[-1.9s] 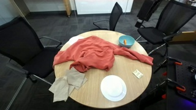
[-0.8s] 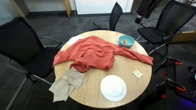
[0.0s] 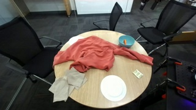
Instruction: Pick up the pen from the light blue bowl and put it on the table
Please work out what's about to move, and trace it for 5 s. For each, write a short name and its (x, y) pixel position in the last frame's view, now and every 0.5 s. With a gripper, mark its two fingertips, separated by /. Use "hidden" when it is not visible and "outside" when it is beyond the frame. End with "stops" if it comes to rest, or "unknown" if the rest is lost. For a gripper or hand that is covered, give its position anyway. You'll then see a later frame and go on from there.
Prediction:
gripper: (151, 9)/(141, 9) (151, 11)/(141, 11) (151, 11)/(141, 11) (149, 16)/(139, 17) (145, 23)/(135, 23) (141, 27)/(131, 27) (136, 32)/(128, 32) (133, 36)/(125, 36) (131, 39)/(123, 38) (131, 41)/(123, 40) (131, 42)/(123, 42)

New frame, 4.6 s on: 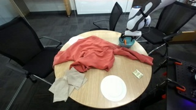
orange pen: (125, 42) (125, 42) (126, 42) (126, 41) (127, 37) (127, 35) (128, 39) (128, 48) (128, 58) (127, 64) (124, 67)
gripper: (131, 41)/(123, 41) (130, 43)/(123, 42) (127, 43)/(125, 43) (127, 42)/(125, 42) (128, 37)/(126, 36) (128, 29)/(126, 29) (127, 33)/(125, 33) (127, 46)/(125, 46) (126, 56)/(124, 57) (127, 63)/(126, 64) (124, 65)/(123, 66)

